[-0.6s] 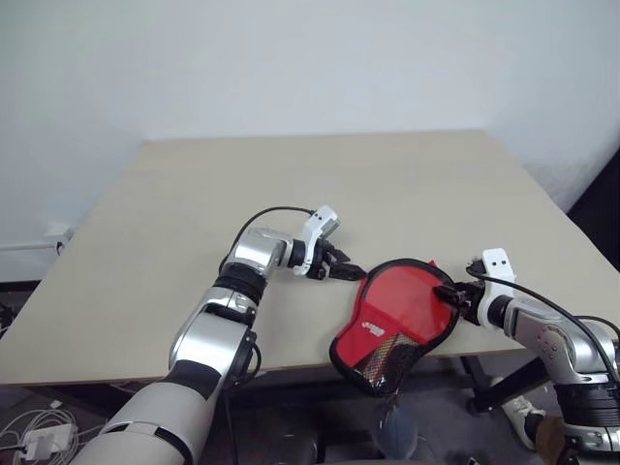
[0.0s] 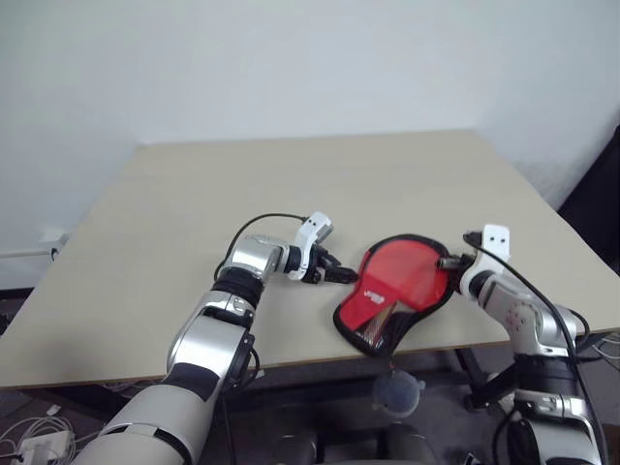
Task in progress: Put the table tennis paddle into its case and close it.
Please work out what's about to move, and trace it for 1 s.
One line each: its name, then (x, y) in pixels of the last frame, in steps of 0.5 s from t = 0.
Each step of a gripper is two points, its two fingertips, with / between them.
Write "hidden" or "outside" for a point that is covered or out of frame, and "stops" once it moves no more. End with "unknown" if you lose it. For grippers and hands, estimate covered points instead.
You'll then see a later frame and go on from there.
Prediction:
red table tennis paddle case: (397, 291) (407, 250) (399, 263)
blue and white plush keychain: (397, 393) (399, 358) (393, 362)
right gripper: (437, 263)/(441, 270) (443, 216)/(446, 224) (443, 248)/(444, 256)

